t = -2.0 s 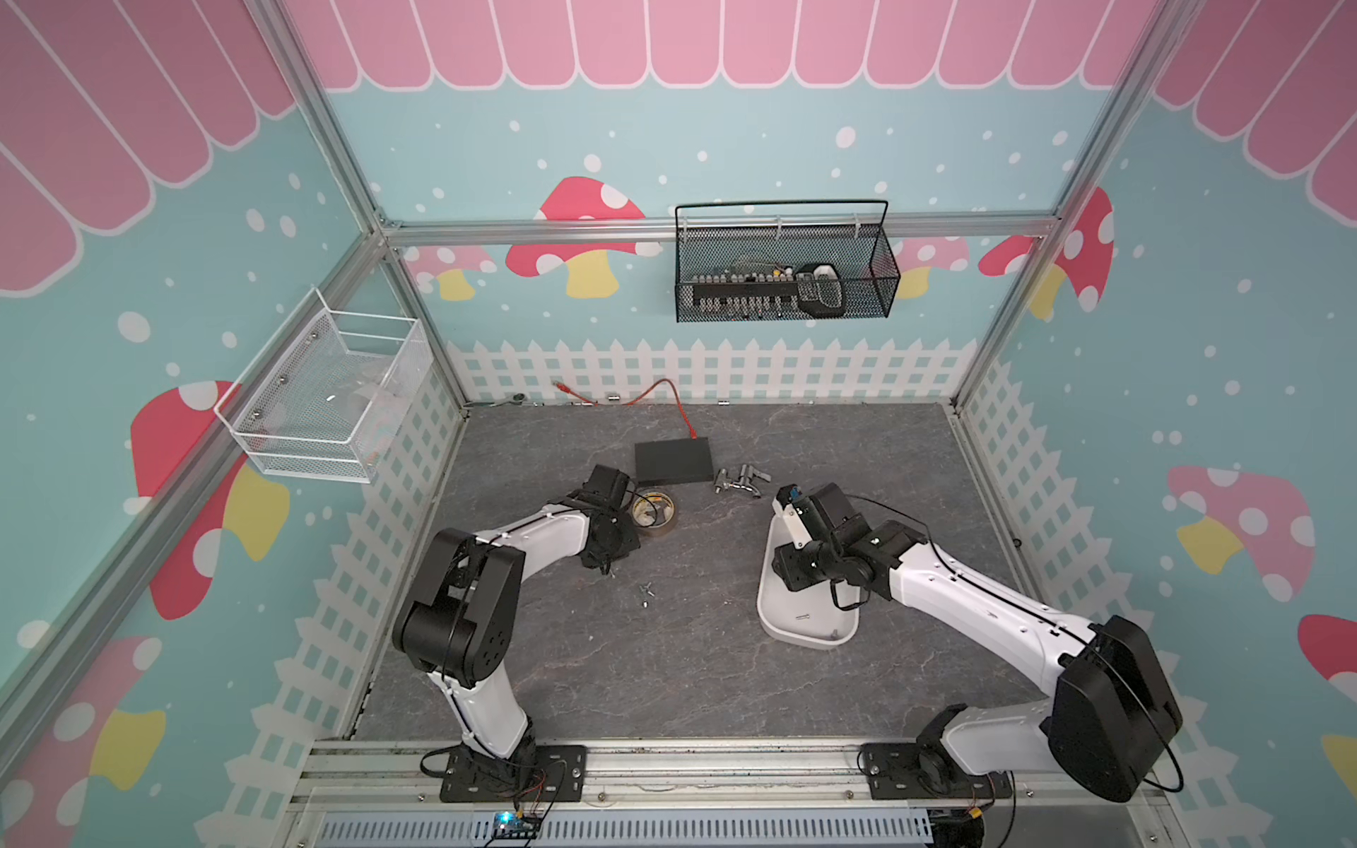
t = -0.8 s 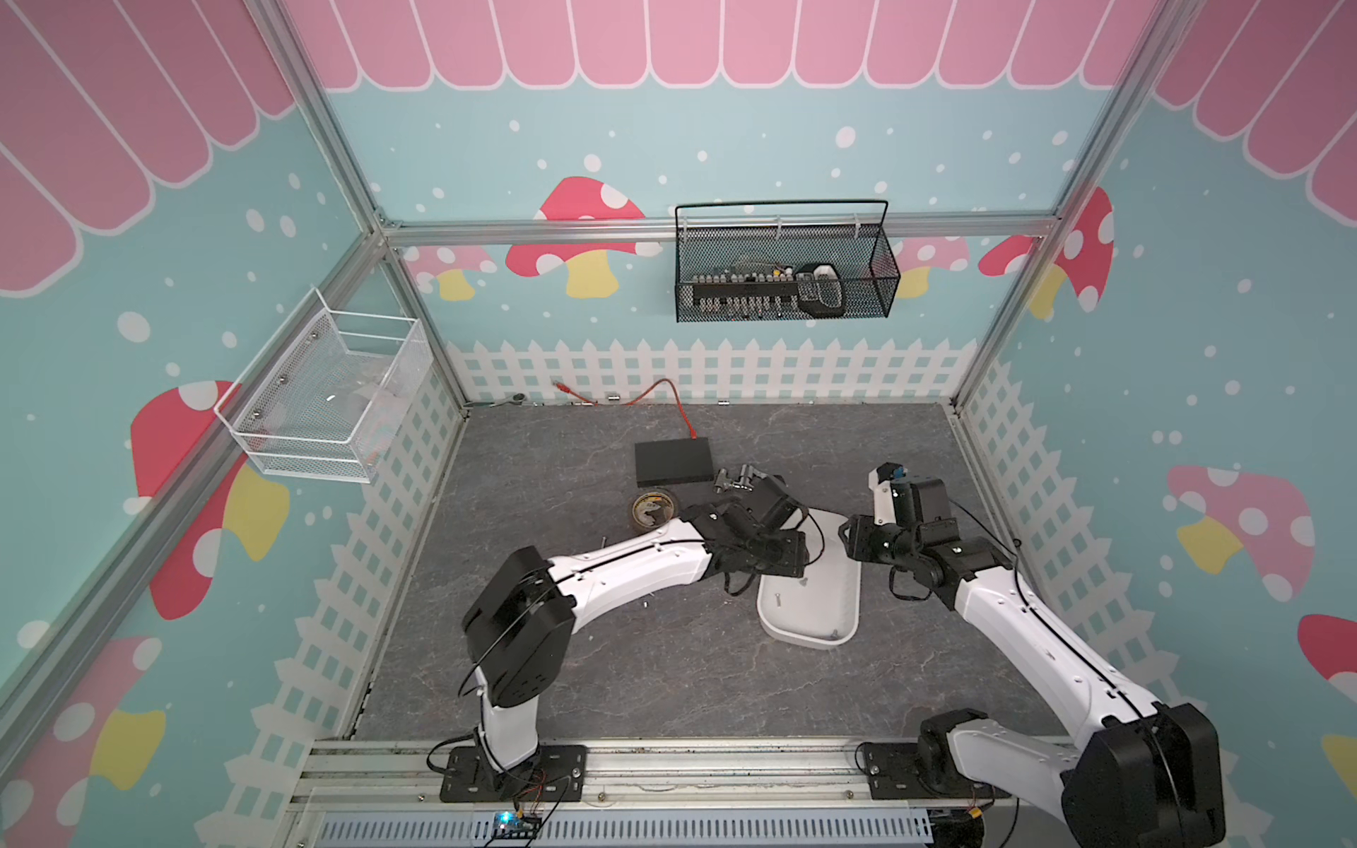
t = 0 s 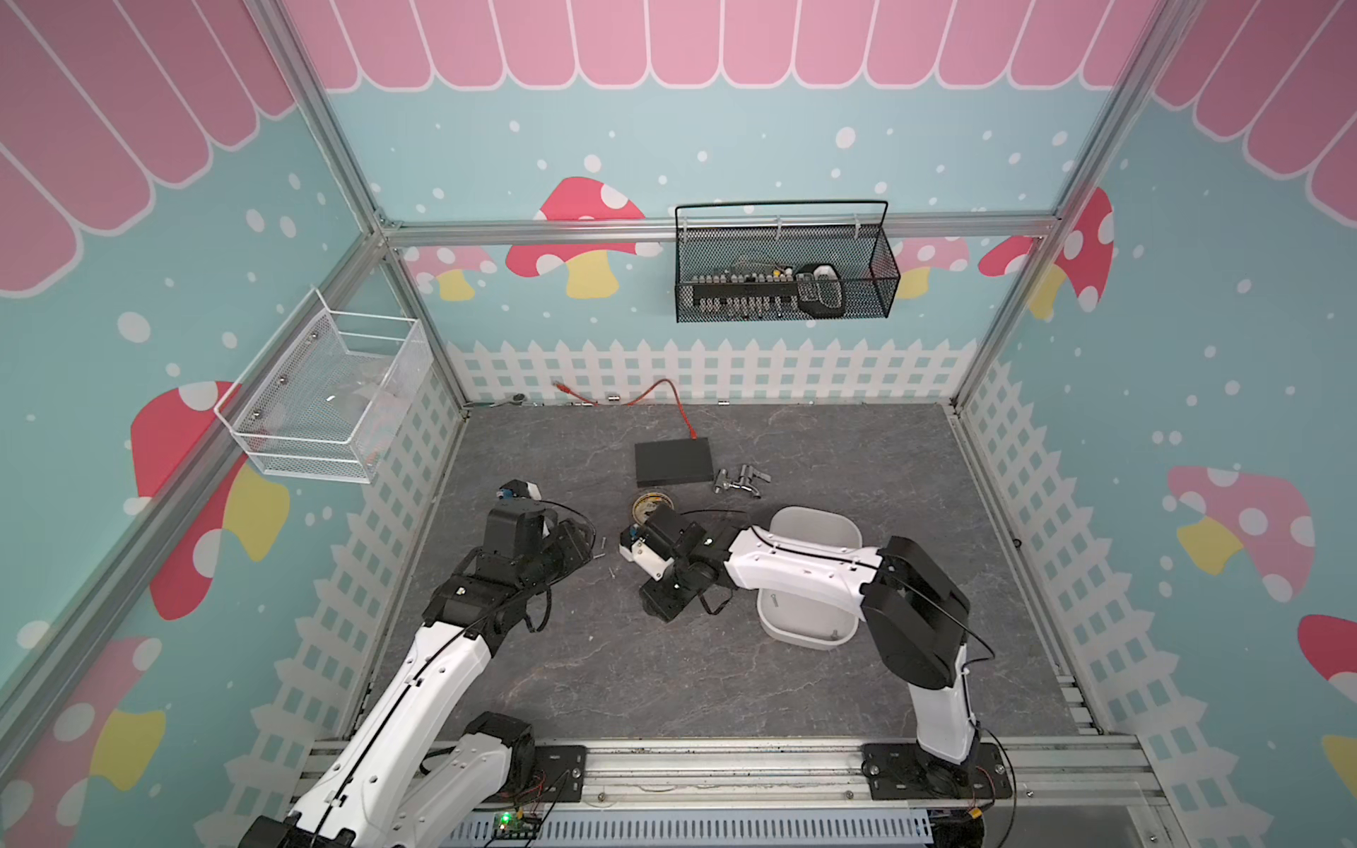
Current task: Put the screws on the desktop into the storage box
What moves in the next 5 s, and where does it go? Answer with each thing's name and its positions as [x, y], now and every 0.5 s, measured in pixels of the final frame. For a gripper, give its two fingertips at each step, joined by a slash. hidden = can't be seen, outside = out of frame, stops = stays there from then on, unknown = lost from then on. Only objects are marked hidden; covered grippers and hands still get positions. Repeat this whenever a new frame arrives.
left gripper: [585, 558]/[592, 545] [582, 556]/[588, 543] [581, 555]/[587, 543] [581, 555]/[588, 543] [587, 557]/[594, 544] [619, 577]/[625, 567] [642, 597]/[648, 589] [612, 609]/[620, 606] stops
right gripper: [647, 604]/[657, 615] [637, 607]/[648, 615] [636, 608]/[645, 615] [642, 604]/[648, 609] [701, 575]/[707, 581] [783, 575]/[789, 583] stops

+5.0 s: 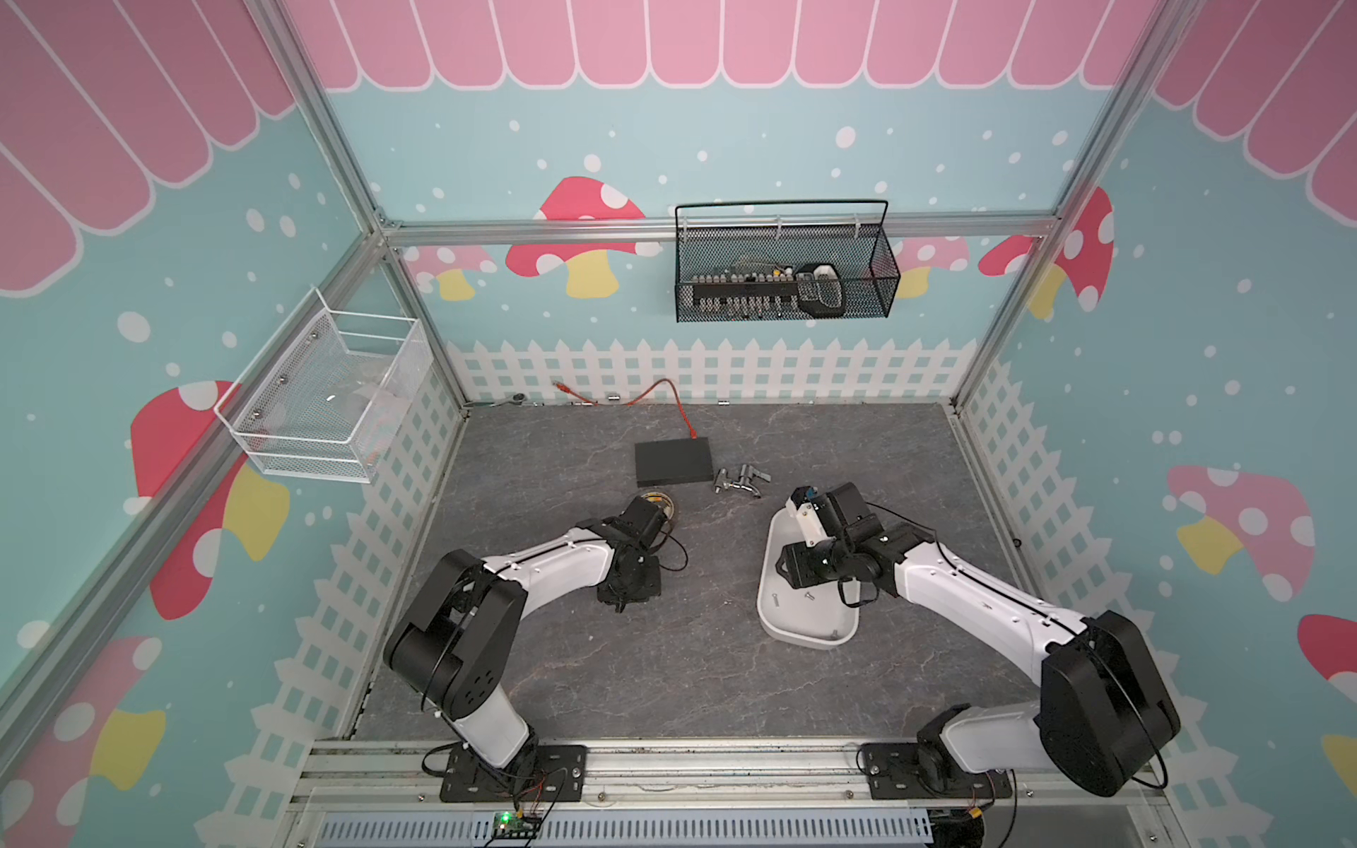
left gripper: [617, 611]/[623, 611] [639, 603]/[645, 602] [740, 582]/[745, 576] [782, 605]/[788, 598] [697, 578]/[702, 569] [611, 572]/[617, 559] [592, 564]/[598, 551] [589, 562]/[596, 549] [587, 562]/[594, 549] [589, 562]/[595, 549] [614, 570]/[620, 559]
right gripper: [778, 570]/[789, 583] [783, 568]/[793, 580] [813, 553]/[819, 566] [849, 534]/[854, 549] [772, 549]/[781, 563] [666, 586]/[676, 597] [636, 585]/[647, 596] [636, 587]/[647, 598] [634, 596]/[642, 604] [667, 583]/[674, 590] [739, 563]/[748, 572]

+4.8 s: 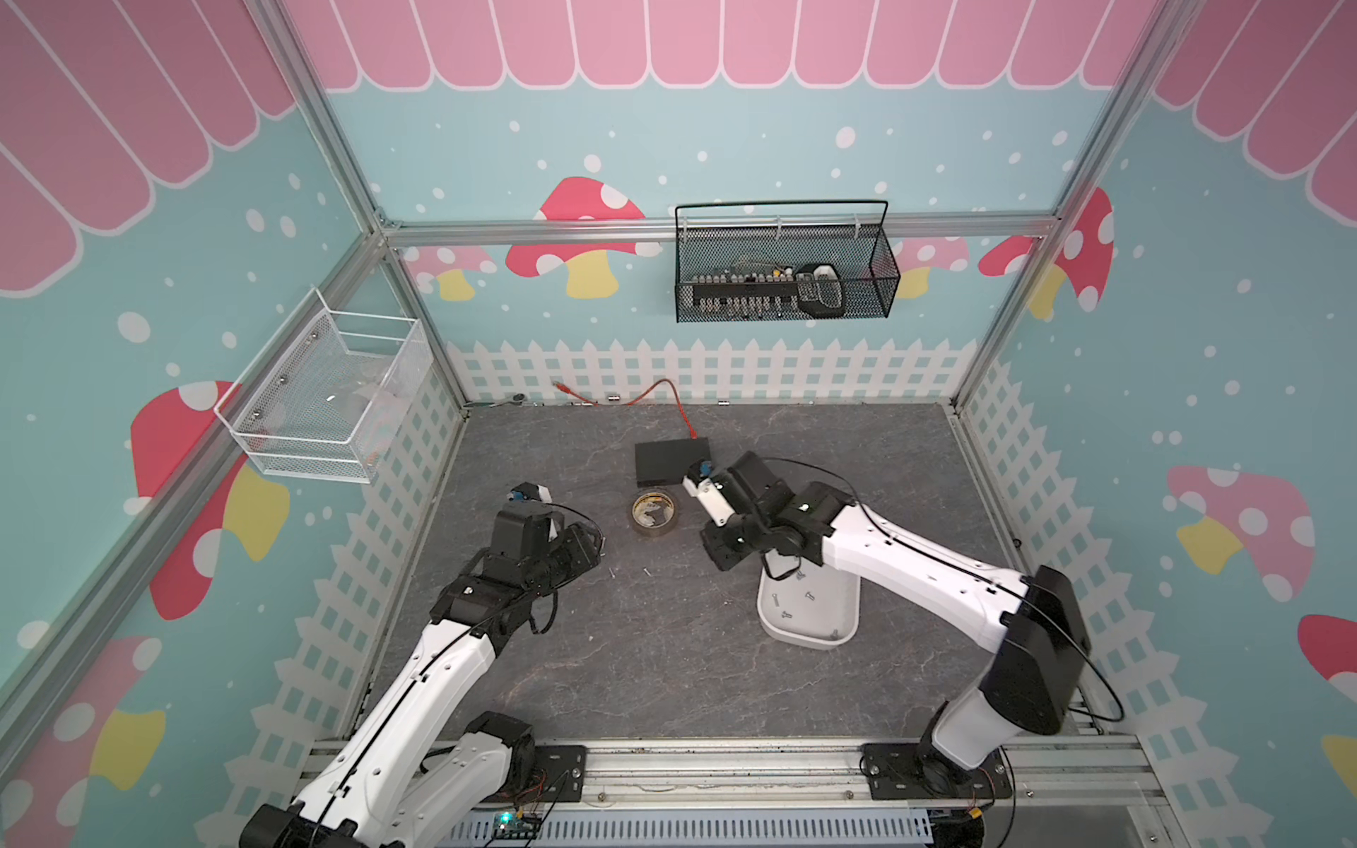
small silver screw: [649, 572] hidden hidden hidden hidden hidden hidden hidden [801, 615] stops
left gripper: [592, 562]/[598, 549] [647, 582]/[654, 573] [643, 587]/[650, 582] [635, 591]/[643, 591] [637, 589]/[643, 589] [649, 585]/[653, 585] [714, 571]/[718, 566] [775, 575]/[780, 568] [720, 596]/[728, 591] [588, 601]/[597, 599] [557, 600]/[565, 597]
right gripper: [712, 558]/[721, 566] [780, 571]/[789, 582] [781, 568]/[790, 580] [776, 564]/[787, 577] [773, 569]/[783, 582] [773, 567]/[784, 579] [800, 538]/[808, 552] [828, 519]/[835, 534] [822, 519]/[830, 534] [778, 529]/[789, 543] [682, 552]/[695, 565]

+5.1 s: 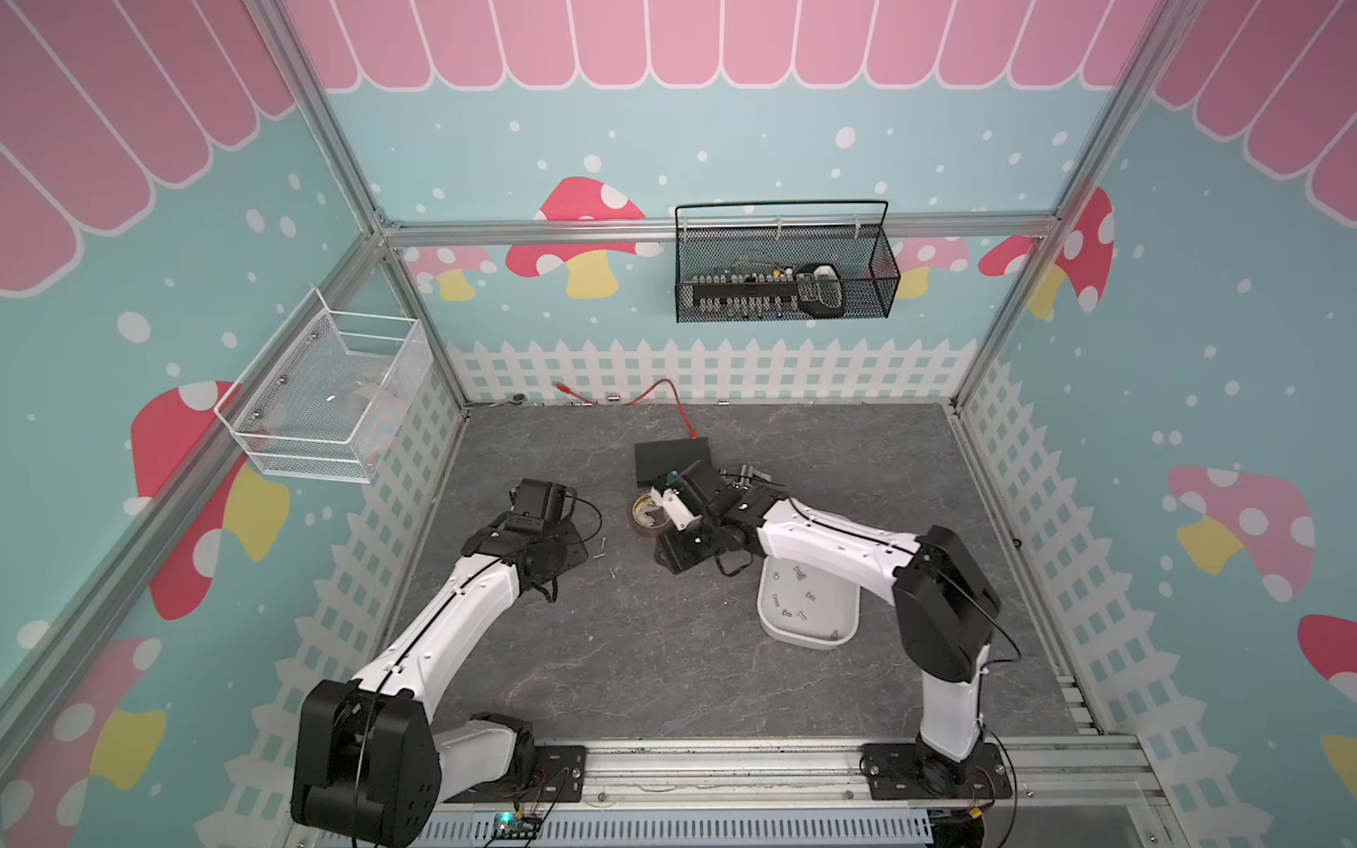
left gripper: [549, 600]/[558, 596] [554, 567]/[561, 558] [556, 554]/[562, 543] stops
right gripper: [659, 558]/[672, 570] [617, 573]/[628, 582] [599, 580]/[610, 589] [597, 583]/[608, 593] [599, 585]/[610, 596] [617, 587]/[628, 597] [626, 587]/[637, 597] [623, 586]/[634, 595] [624, 581]/[634, 590] [637, 563]/[647, 572] [646, 552]/[657, 560]

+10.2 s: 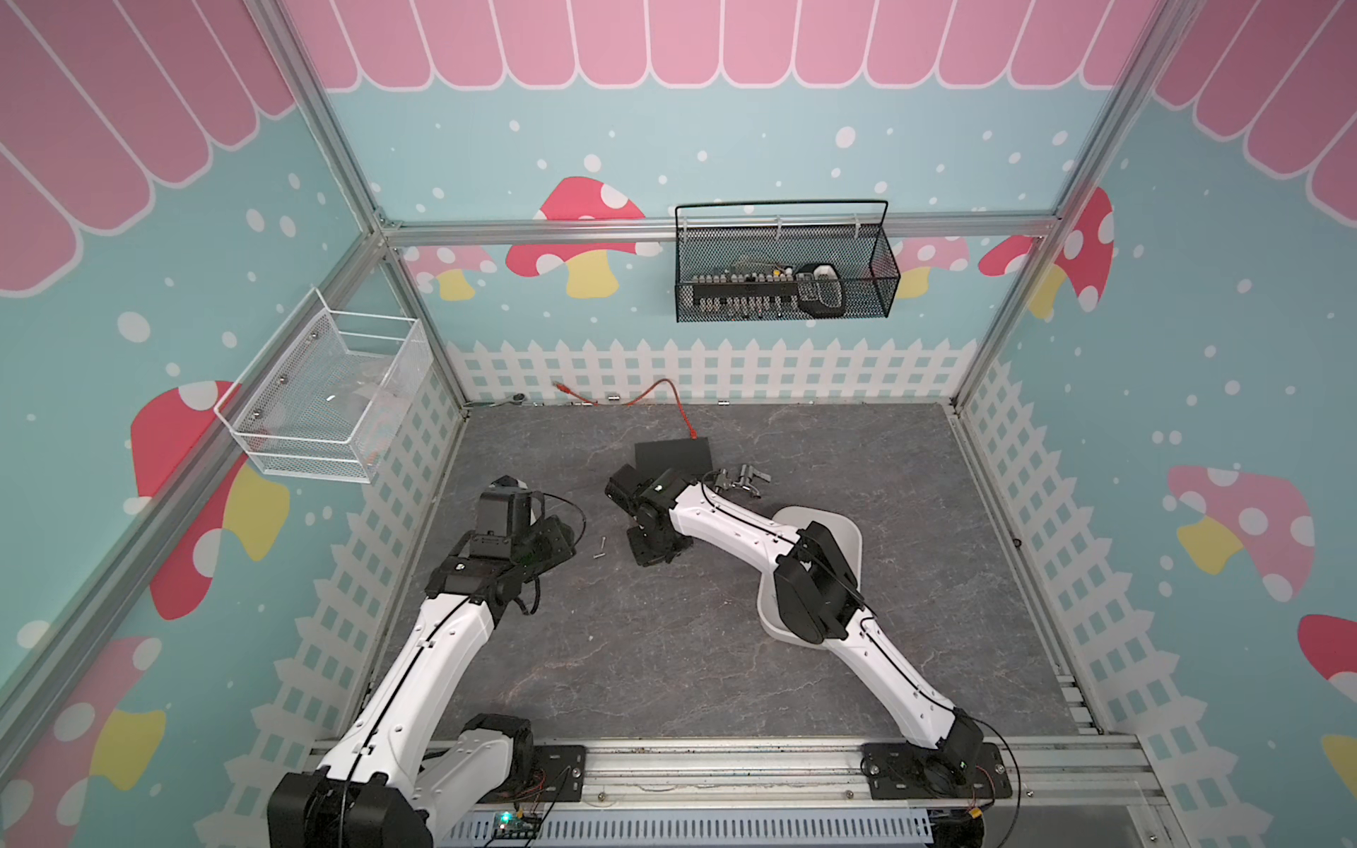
small silver screw: [600, 553] [600, 553] [600, 553] [600, 553] [600, 553] [600, 553] [600, 553] hidden hidden [795, 604] [795, 604]
left gripper: [566, 555]/[573, 545] [566, 555]/[573, 545] [565, 560]/[572, 551] [567, 575]/[576, 572] [590, 561]/[598, 559] [593, 556]/[600, 554] [612, 554]/[616, 551] [653, 550]/[658, 544] [732, 582]/[736, 575] [763, 579]/[768, 571] [602, 555]/[608, 547]
right gripper: [638, 562]/[649, 566] [640, 562]/[651, 566] [662, 558]/[672, 563] [684, 546]/[693, 557] [708, 568]/[719, 579] [708, 570]/[719, 581] [719, 565]/[729, 576] [745, 546]/[754, 557] [796, 520]/[803, 533] [820, 516]/[826, 531] [818, 515]/[827, 532]

